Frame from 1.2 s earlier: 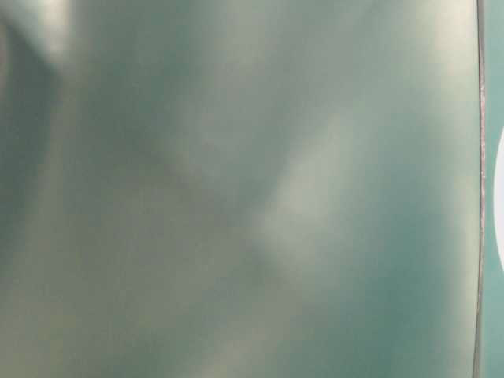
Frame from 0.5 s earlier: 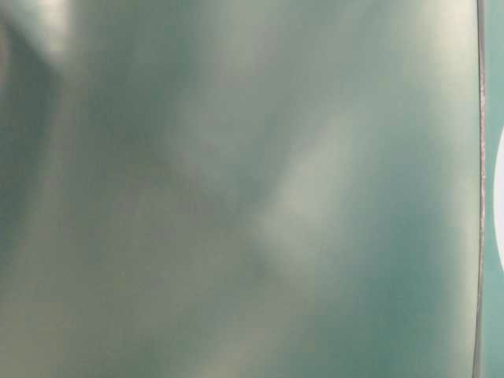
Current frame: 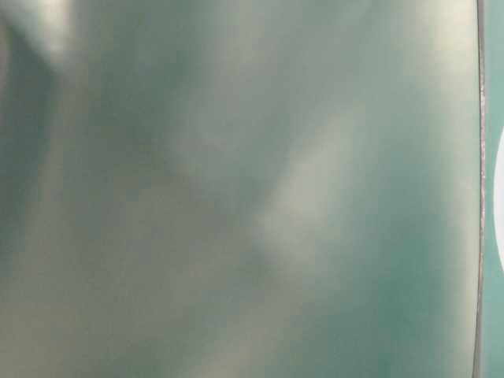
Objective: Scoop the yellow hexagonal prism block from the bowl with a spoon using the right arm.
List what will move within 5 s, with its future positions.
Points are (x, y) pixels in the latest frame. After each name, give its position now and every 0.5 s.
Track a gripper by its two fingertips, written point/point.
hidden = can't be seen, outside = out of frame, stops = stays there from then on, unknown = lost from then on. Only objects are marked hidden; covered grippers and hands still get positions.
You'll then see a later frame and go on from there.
red spoon: hidden hidden hidden hidden hidden hidden (475, 57) (476, 94) (488, 110) (500, 101) (502, 99)
black robot gripper: outside outside outside outside outside outside (425, 3)/(436, 1) (429, 50)/(437, 45) (460, 94)/(464, 85) (491, 103)/(493, 93) (502, 118)/(502, 109)

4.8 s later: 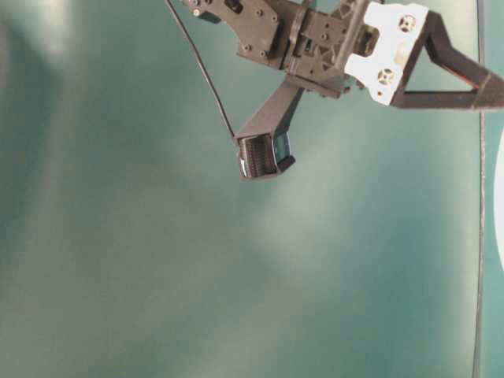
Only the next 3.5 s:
red spoon: (502, 99) hidden hidden hidden (494, 207) (424, 227) (354, 219) (297, 186)
yellow hexagonal prism block: hidden hidden hidden hidden hidden (386, 277) (350, 251) (290, 205)
black robot gripper: (502, 104)/(502, 94) (502, 140)/(502, 132) (502, 164)/(502, 155) (500, 184)/(502, 175) (479, 198)/(483, 189) (398, 199)/(406, 191) (328, 177)/(339, 171) (275, 141)/(287, 137)

